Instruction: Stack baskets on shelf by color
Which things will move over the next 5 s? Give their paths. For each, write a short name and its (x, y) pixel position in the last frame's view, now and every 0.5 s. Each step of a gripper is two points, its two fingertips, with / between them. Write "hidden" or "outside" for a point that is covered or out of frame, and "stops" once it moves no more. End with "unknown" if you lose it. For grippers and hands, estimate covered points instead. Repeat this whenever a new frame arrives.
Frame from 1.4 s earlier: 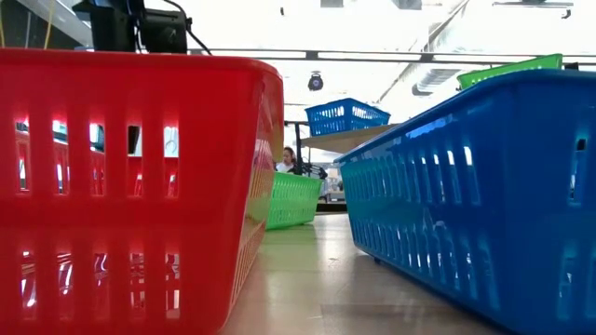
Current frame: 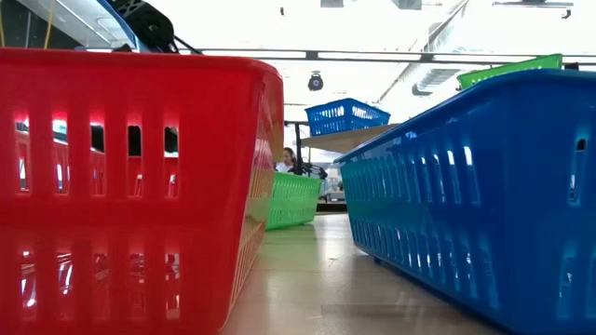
red plastic basket: hidden hidden hidden (208, 51) (270, 39) (292, 43) (305, 41) (313, 36) (323, 34) (340, 36) (361, 38)
robot's left gripper: (120, 183)/(119, 183) (119, 149)/(119, 149) (144, 73)/(144, 73) (200, 11)/(200, 11) (245, 14)/(245, 14) (252, 31)/(252, 31) (254, 26)/(254, 26) (264, 18)/(264, 18) (281, 8)/(267, 16) (281, 1)/(261, 13) (251, 0)/(237, 2)
robot's right gripper: outside outside outside outside outside (361, 6)/(370, 22) (344, 28)/(355, 44) (350, 41)/(351, 42) (353, 45)/(353, 46) (372, 60)/(372, 60) (387, 45)/(387, 45)

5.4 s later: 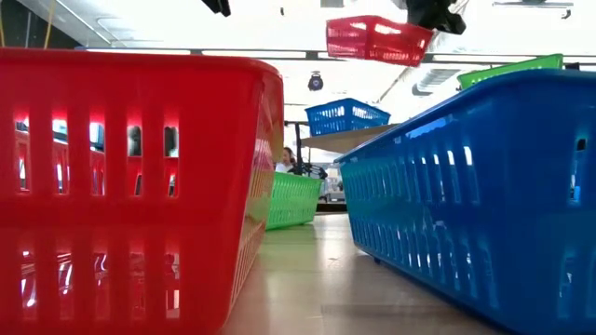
red plastic basket: (378, 40) (399, 56) (411, 72) (411, 90) (417, 101) (415, 102) stops
robot's left gripper: (227, 5)/(218, 1) outside outside outside outside outside outside outside outside (196, 25)/(194, 17) (182, 62)/(180, 55)
robot's right gripper: (402, 49)/(402, 49) (411, 63)/(411, 63) (422, 87)/(422, 87) (422, 104)/(422, 104) (432, 109)/(432, 109) (429, 108)/(429, 108) (429, 107)/(430, 109) (429, 104)/(432, 107) (419, 79)/(423, 83) (415, 56)/(418, 61) (412, 12)/(417, 19)

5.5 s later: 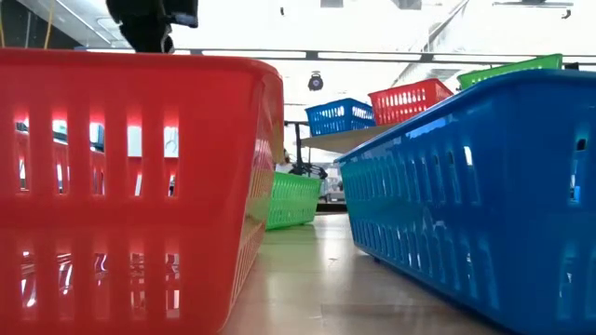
green plastic basket: (275, 199) (275, 199) (275, 199) (275, 199) (278, 199) (287, 193) (277, 157) (274, 92) (299, 46) (346, 16) (398, 20)
robot's left gripper: (167, 80)/(163, 74) (151, 67)/(148, 58) stops
robot's right gripper: outside (317, 21)/(315, 29) (305, 82)/(296, 84) (307, 142)/(294, 139) (309, 192)/(295, 187) (308, 193)/(306, 193) (279, 139)/(279, 139) (278, 60)/(278, 60) (332, 43)/(332, 43) outside (434, 8)/(434, 8)

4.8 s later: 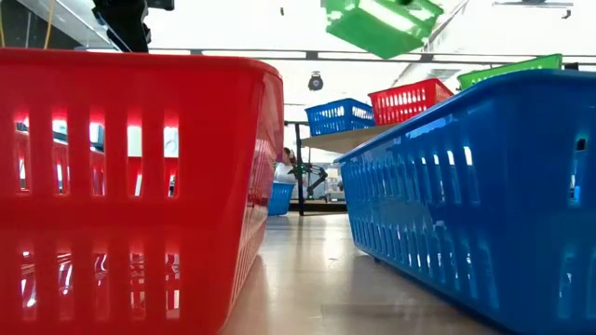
green plastic basket: (382, 16) (423, 25) (464, 34) (489, 39) (497, 38) (503, 38) (507, 39) (505, 39) (503, 47) (502, 57) (503, 69)
robot's right gripper: (407, 5)/(407, 5) (469, 7)/(469, 7) (507, 31)/(507, 31) (538, 30)/(538, 30) (543, 44)/(543, 44) (553, 41)/(553, 41) (555, 40)/(555, 40) (552, 41)/(552, 41) (552, 42)/(544, 42) (547, 45)/(531, 44) (555, 42)/(537, 43)

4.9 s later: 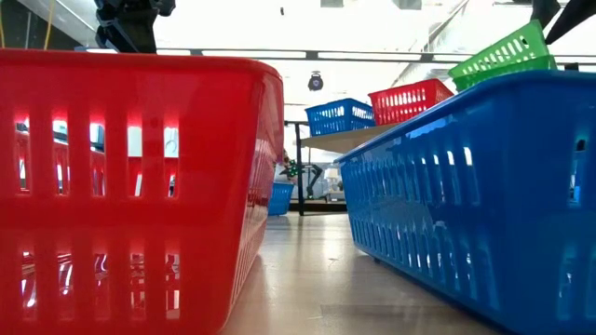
green plastic basket: (502, 65) (506, 79) stops
red plastic basket: (135, 189) (135, 189) (135, 189) (135, 189) (135, 189) (135, 189) (135, 189) (135, 189) (135, 189) (127, 187) (116, 184)
robot's left gripper: (150, 67)/(156, 59) (150, 67)/(156, 59) (152, 68)/(158, 60) (181, 77)/(189, 67) (170, 67)/(181, 50) (144, 56)/(161, 35) (122, 66)/(146, 40) (90, 93)/(119, 64) (47, 136)/(82, 109) (30, 184)/(69, 161) (62, 172)/(65, 170)
robot's right gripper: (550, 43)/(532, 44) (555, 39)/(539, 42) (505, 7)/(496, 15) outside outside/(446, 6) outside/(444, 10) stops

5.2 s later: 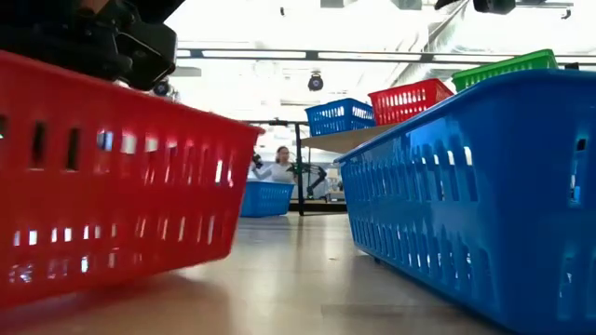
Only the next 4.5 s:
red plastic basket: (112, 182) (158, 149) (205, 116) (251, 83) (270, 70) (264, 65) (256, 68) (253, 75) (263, 66) (272, 59)
robot's left gripper: (70, 170)/(71, 169) (170, 99)/(170, 99) (229, 62)/(229, 62) (252, 63)/(252, 63) (271, 57)/(271, 57) (268, 44)/(268, 44) (262, 51)/(262, 51) (259, 56)/(259, 56) (266, 49)/(266, 49) (276, 38)/(276, 38)
robot's right gripper: outside/(437, 4) outside outside outside outside outside outside (290, 6)/(302, 21) (295, 22)/(308, 35) (304, 30)/(311, 37)

